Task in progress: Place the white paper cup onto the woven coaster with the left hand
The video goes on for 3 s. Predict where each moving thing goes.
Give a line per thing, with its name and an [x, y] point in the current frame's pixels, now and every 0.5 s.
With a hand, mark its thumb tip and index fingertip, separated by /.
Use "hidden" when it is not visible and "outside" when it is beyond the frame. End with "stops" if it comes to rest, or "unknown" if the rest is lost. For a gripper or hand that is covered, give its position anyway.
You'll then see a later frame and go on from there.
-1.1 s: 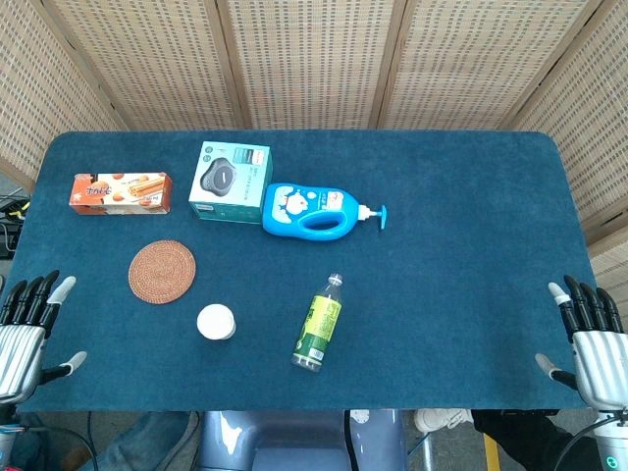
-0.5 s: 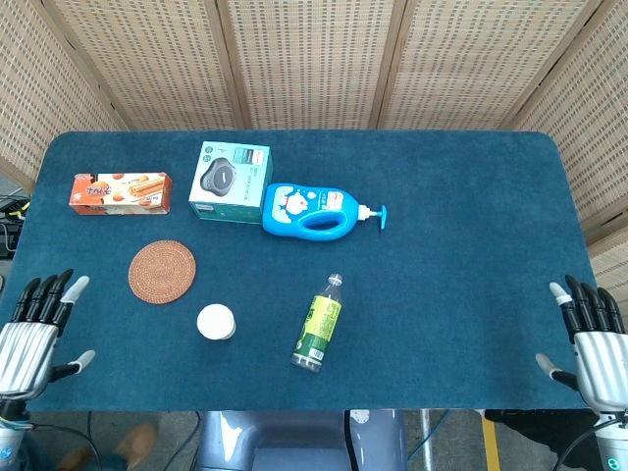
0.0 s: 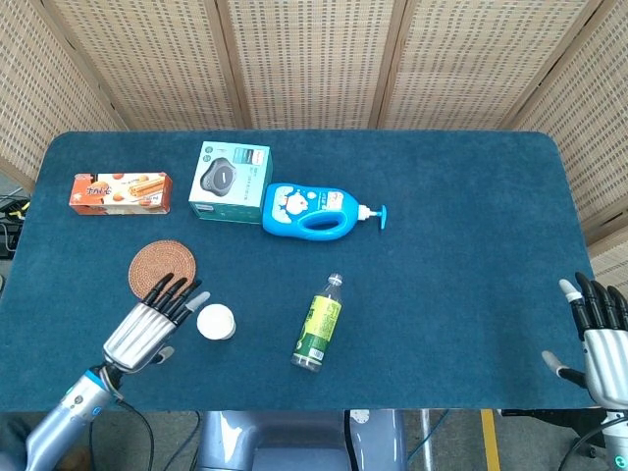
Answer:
white paper cup: [216, 322] [216, 322] [215, 318] [194, 298] [145, 269] [146, 263] [151, 259]
left hand: [172, 349]/[208, 293] [202, 344]/[246, 295] [208, 337]/[237, 301] [189, 316]/[210, 278] [143, 285]/[153, 242] [144, 279]/[156, 234] [150, 279]/[166, 218]

